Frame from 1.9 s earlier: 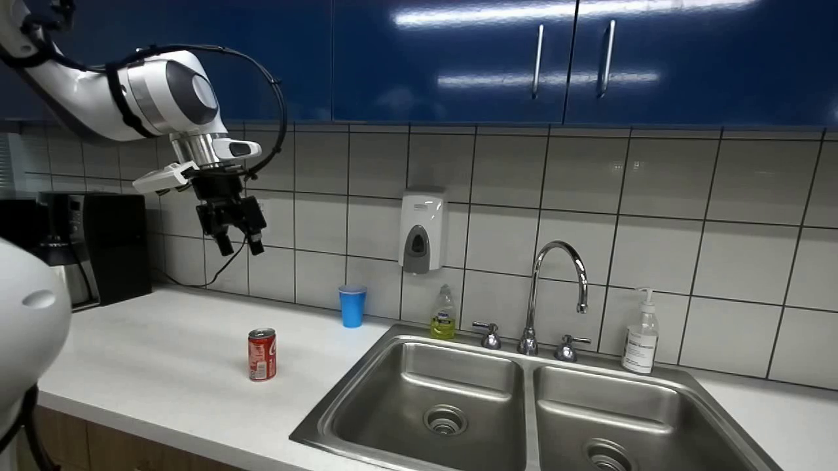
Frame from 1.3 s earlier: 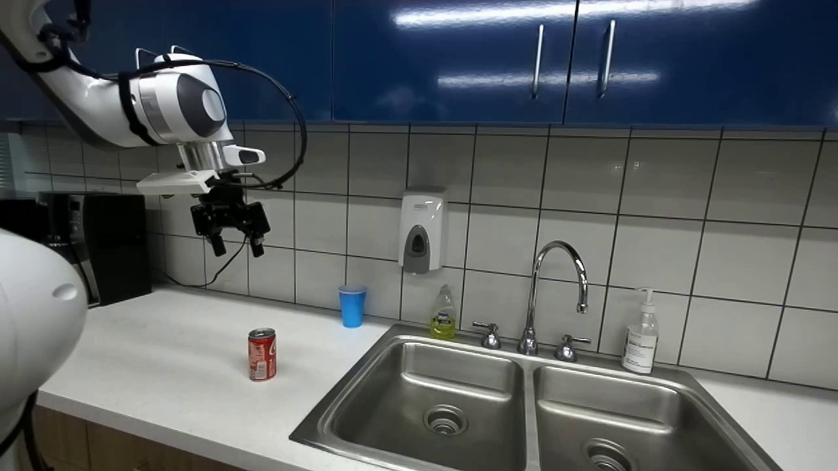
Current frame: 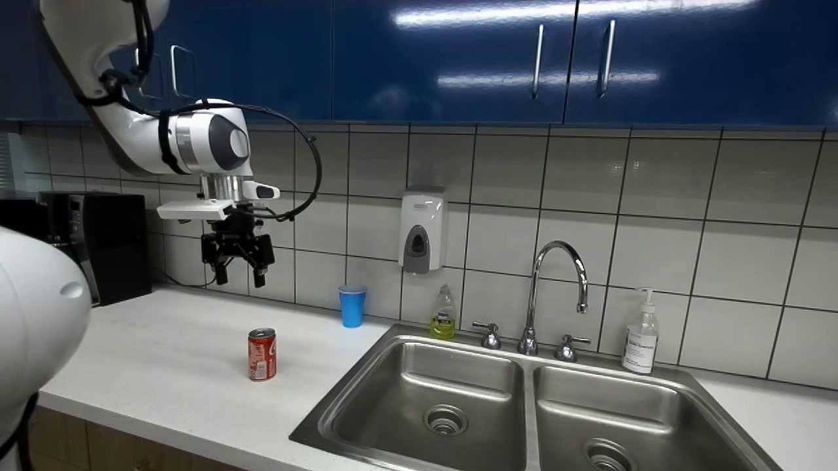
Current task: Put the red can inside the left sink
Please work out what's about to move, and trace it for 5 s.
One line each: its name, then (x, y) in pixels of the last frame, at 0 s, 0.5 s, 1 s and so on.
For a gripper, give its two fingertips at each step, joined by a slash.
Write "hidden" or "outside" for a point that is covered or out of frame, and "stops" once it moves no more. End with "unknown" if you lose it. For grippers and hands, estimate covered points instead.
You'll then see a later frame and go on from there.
red soda can: (262, 355) (262, 355) (262, 355) (262, 355) (262, 355) (262, 355) (262, 355) (264, 355) (264, 355) (266, 339) (274, 324)
gripper: (260, 285)/(224, 283) (264, 297)/(229, 294) (273, 311)/(239, 307) (277, 330)/(243, 326) (275, 338)/(241, 335) (280, 343)/(245, 339) (281, 345)/(248, 341) (276, 348)/(253, 346) (277, 347)/(254, 344) (278, 333)/(255, 331) (283, 316)/(261, 314)

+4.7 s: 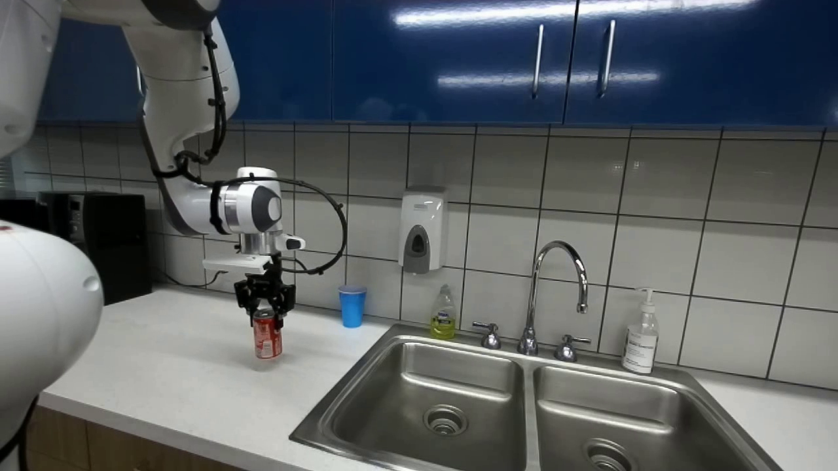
red soda can: (267, 334) (278, 319) (302, 318) (334, 328) (363, 344) (384, 357) (399, 369) (407, 394) (408, 415) (399, 425) (400, 426)
gripper: (279, 327)/(256, 325) (289, 312)/(267, 310) (312, 312)/(291, 310) (343, 322)/(324, 318) (372, 339)/(354, 333) (397, 353)/(380, 345) (407, 364)/(390, 355) (414, 391)/(397, 380) (414, 413)/(399, 400) (404, 425)/(390, 412) (405, 425)/(390, 412)

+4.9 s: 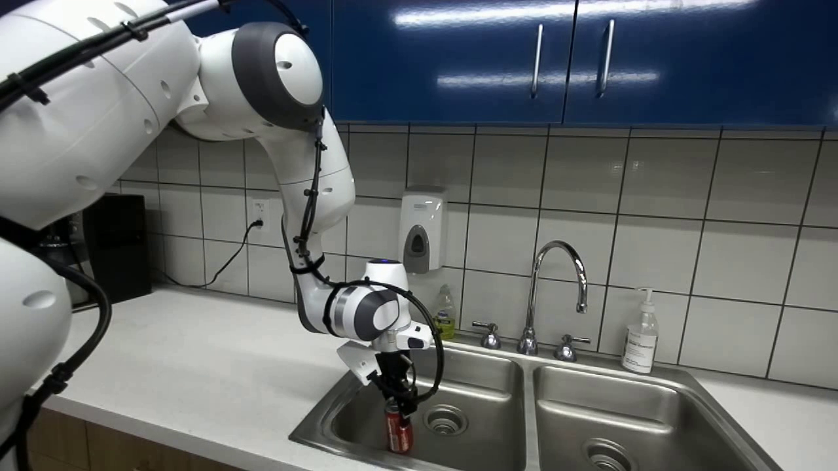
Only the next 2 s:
gripper: (405, 425)/(390, 412) (407, 428)/(385, 410) (406, 400)/(383, 385) (405, 379)/(380, 367) (376, 357)/(346, 349)

